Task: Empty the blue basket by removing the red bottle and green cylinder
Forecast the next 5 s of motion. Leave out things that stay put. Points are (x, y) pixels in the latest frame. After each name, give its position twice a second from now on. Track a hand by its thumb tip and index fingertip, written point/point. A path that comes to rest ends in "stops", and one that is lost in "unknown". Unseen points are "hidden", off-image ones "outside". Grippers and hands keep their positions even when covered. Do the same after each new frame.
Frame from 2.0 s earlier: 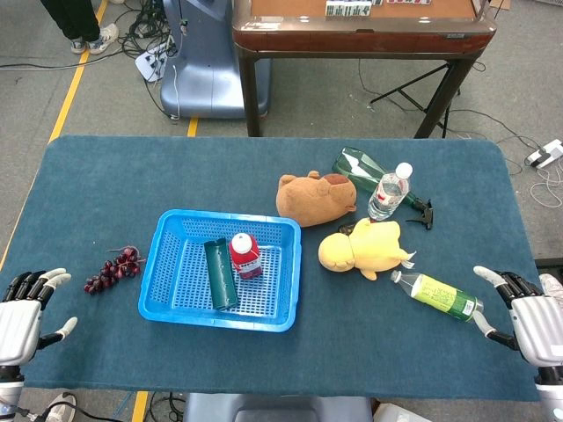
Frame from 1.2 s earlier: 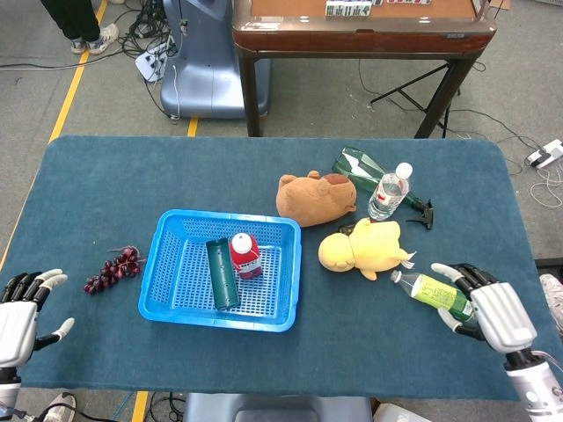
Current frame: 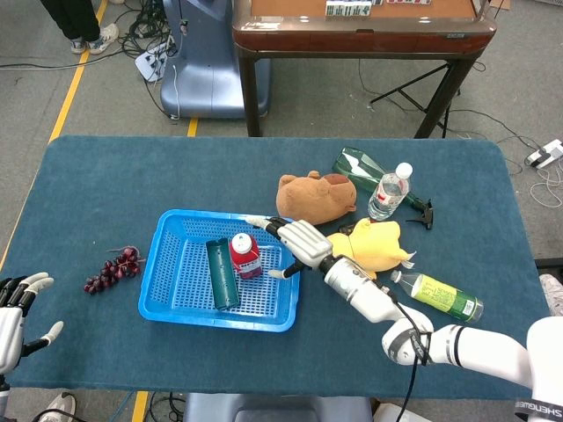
red bottle with white cap: (245, 257) (245, 257) (249, 247) (285, 244) (347, 265) (361, 279) (358, 290) stops
left robot hand: (62, 324)/(53, 280) (57, 324)/(48, 280) (58, 322)/(49, 279) (64, 321)/(56, 278) (69, 320)/(62, 277) (69, 321)/(62, 279) (74, 317)/(69, 274) (92, 301)/(93, 257) (135, 288)/(145, 248) (182, 290)/(209, 261) (199, 287)/(235, 266)
right robot hand: (269, 273)/(246, 220) (254, 273)/(233, 223) (251, 261)/(237, 221) (285, 258)/(274, 219) (350, 279)/(338, 239) (364, 291)/(354, 252) (377, 297)/(362, 252) (411, 286)/(402, 231) (429, 284)/(424, 225) (435, 284)/(430, 224) (437, 284)/(434, 225)

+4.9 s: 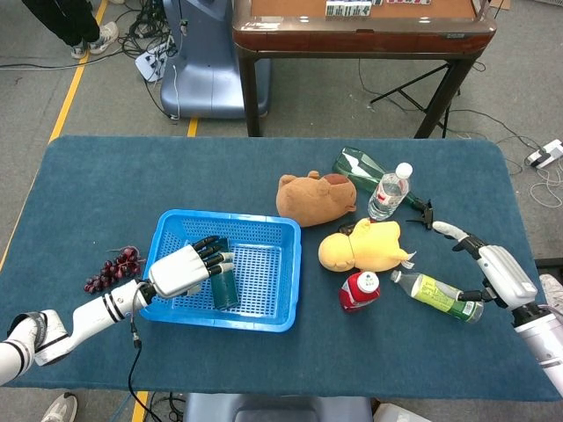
dark green cylinder: (222, 274) (222, 274) (222, 274) (220, 274) (211, 271) (207, 267) (188, 243) (136, 215) (95, 209) (94, 217) (110, 228)
left robot hand: (199, 288)/(234, 266) (202, 285)/(238, 266) (203, 286)/(241, 269) (202, 288)/(237, 276) (201, 286)/(231, 280) (198, 281)/(228, 275) (178, 257)/(206, 245) (131, 235)/(153, 205) (100, 221)/(111, 191) (105, 227)/(116, 194) (116, 235)/(128, 186)
right robot hand: (436, 284)/(434, 225) (439, 283)/(437, 224) (442, 282)/(441, 225) (446, 282)/(447, 224) (448, 282)/(449, 223) (449, 281)/(451, 222) (449, 281)/(451, 222) (449, 283)/(451, 225) (453, 284)/(455, 226) (454, 283)/(457, 225) (458, 282)/(462, 224)

